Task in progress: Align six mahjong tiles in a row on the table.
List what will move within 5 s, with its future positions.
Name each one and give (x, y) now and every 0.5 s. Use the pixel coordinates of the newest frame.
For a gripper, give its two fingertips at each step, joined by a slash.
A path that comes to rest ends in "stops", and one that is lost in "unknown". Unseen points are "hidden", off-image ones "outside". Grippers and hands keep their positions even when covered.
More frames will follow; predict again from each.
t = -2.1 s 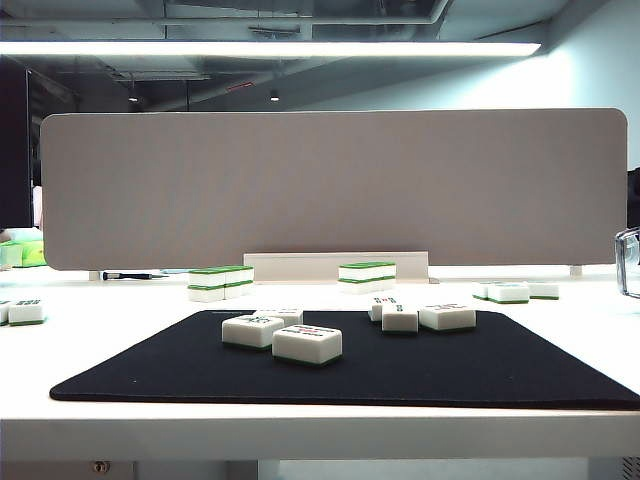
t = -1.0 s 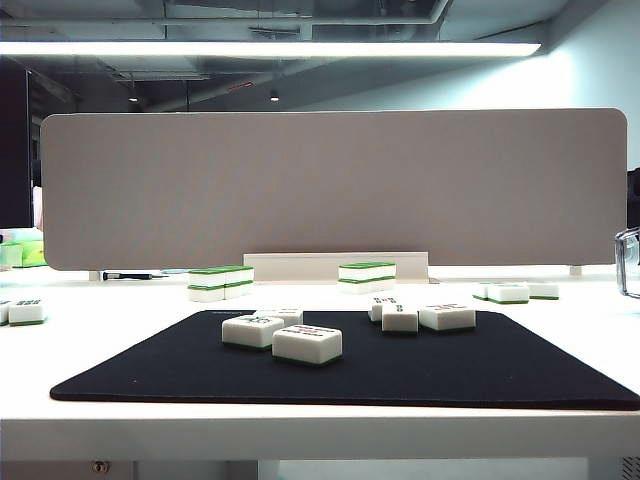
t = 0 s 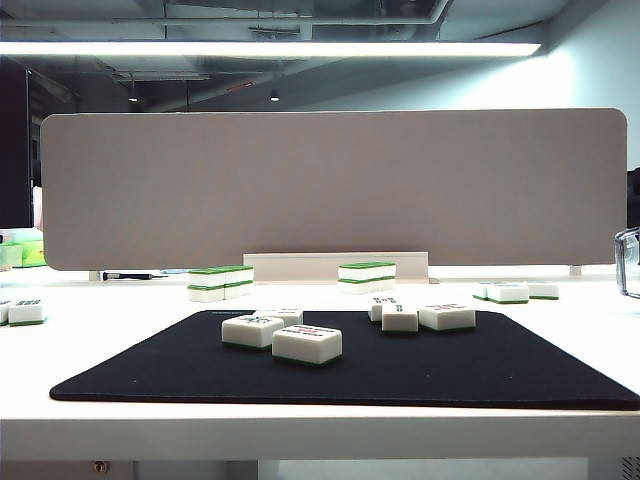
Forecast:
mahjong tile with green character: (253, 332) (253, 332) (253, 332) (253, 332) (253, 332) (253, 332) (253, 332) (253, 332) (253, 332) (252, 332) (236, 329)
robot's left gripper: outside outside outside outside (78, 32)/(81, 29) (149, 87)/(151, 85) (197, 151)/(200, 150) (216, 248)/(241, 245) (208, 293)/(252, 291) (224, 332)/(268, 331) (217, 343)/(257, 352)

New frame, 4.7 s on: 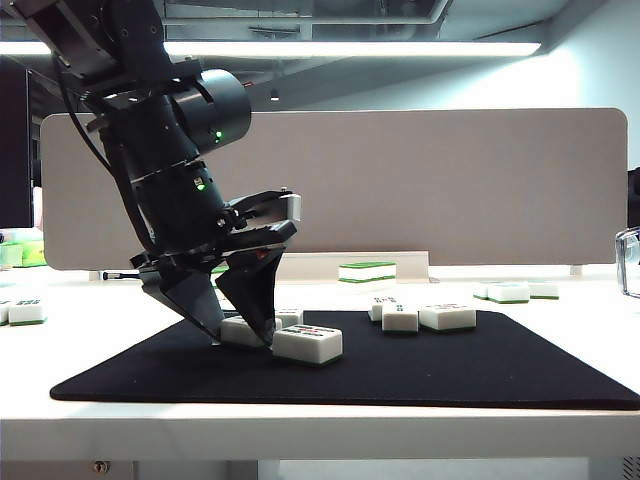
mahjong tile with green character: (251, 332) (226, 327) (215, 324) (209, 323) (210, 323) (210, 323) (210, 323) (210, 323) (205, 323) stops
robot's left gripper: (230, 347)/(274, 348) (193, 330)/(229, 349) (160, 324)/(194, 349) (108, 324)/(143, 353) (164, 277)/(213, 282) (193, 295)/(228, 294) (181, 313)/(239, 311) (188, 320)/(242, 318) (169, 321)/(221, 326) (203, 297)/(254, 294) (277, 261)/(322, 252)

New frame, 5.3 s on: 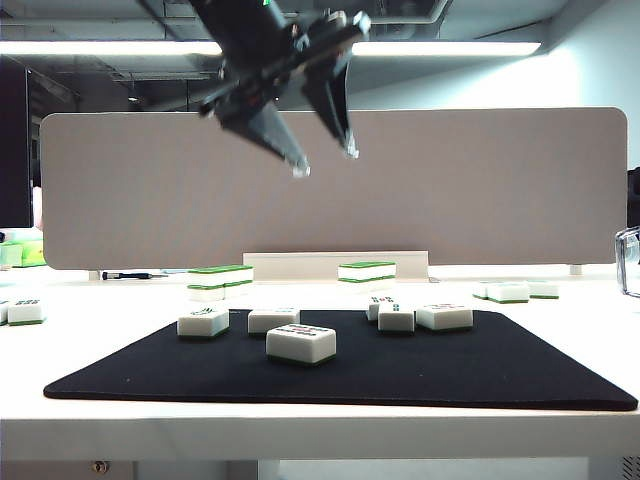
white and green mahjong tile: (396, 318) (396, 318) (396, 318) (396, 318) (394, 318) (387, 319) (333, 270) (227, 273) (222, 283) (242, 295) (245, 300)
white and green mahjong tile: (273, 322) (273, 322) (273, 322) (273, 322) (273, 322) (273, 322) (273, 322) (273, 322) (273, 322) (287, 322) (298, 323)
robot's left gripper: (305, 167)/(349, 152) (325, 132)/(368, 117) (354, 252)/(399, 245) (373, 311)/(424, 307) (372, 322)/(417, 324) (377, 320)/(407, 321) (327, 273)/(357, 272) (219, 279)/(248, 280) (213, 287)/(240, 292) (226, 301)/(253, 307) (233, 304)/(261, 310)

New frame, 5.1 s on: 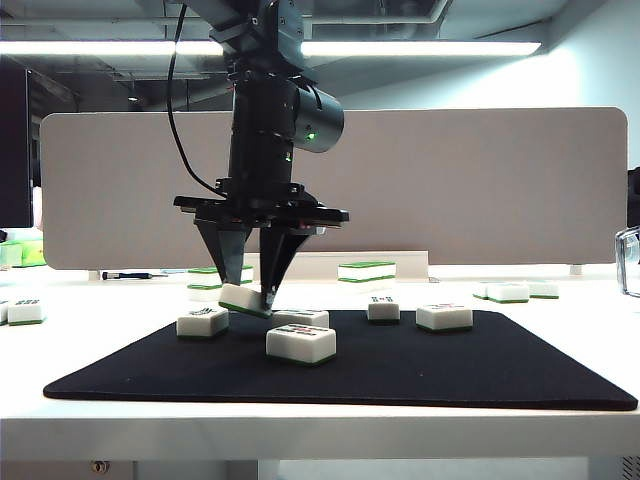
white and green mahjong tile: (245, 301) (256, 305) (249, 320) (244, 325) stops
white and green mahjong tile: (300, 323) (304, 322) (306, 323) (306, 323) (306, 323) (305, 323) (299, 308) (283, 253) (279, 237) (283, 283) (275, 312)
robot's left gripper: (236, 304)/(264, 310) (246, 312)/(276, 315) (236, 324)/(267, 327) (218, 323)/(261, 328) (284, 277)/(323, 276) (280, 305)/(335, 309) (291, 323)/(325, 327) (287, 228)/(315, 224) (248, 235)/(262, 233) (279, 298)/(280, 306) (292, 304)/(283, 314)

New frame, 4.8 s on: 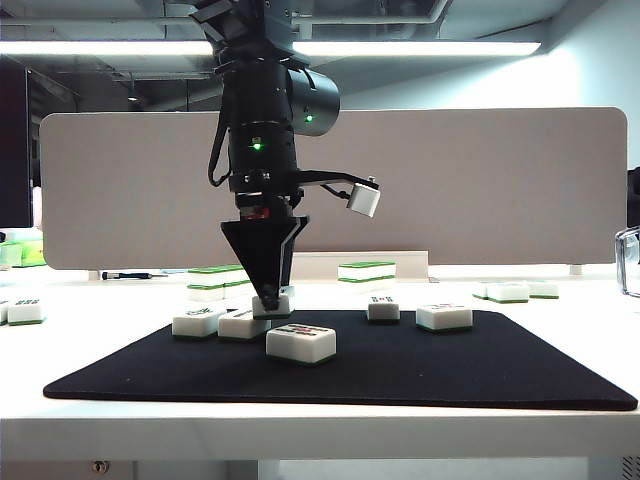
mahjong tile with green character: (199, 323) (199, 323) (191, 323) stops
white and green mahjong tile: (244, 325) (240, 324) (227, 323) stops
white and green mahjong tile: (273, 303) (277, 324) (266, 322) (265, 322) stops
mahjong tile with red and green markings: (301, 344) (301, 344) (301, 344) (301, 344) (301, 344) (302, 340) (305, 314) (310, 305) (302, 303) (300, 314) (300, 320)
robot's left gripper: (283, 300)/(275, 309) (288, 324)/(278, 335) (273, 324)/(260, 344) (271, 259)/(315, 263) (276, 322)/(338, 329) (264, 338)/(325, 354) (276, 340)/(315, 351) (333, 284)/(342, 299) (296, 306)/(299, 317) (299, 318)/(301, 330) (335, 268)/(347, 284)

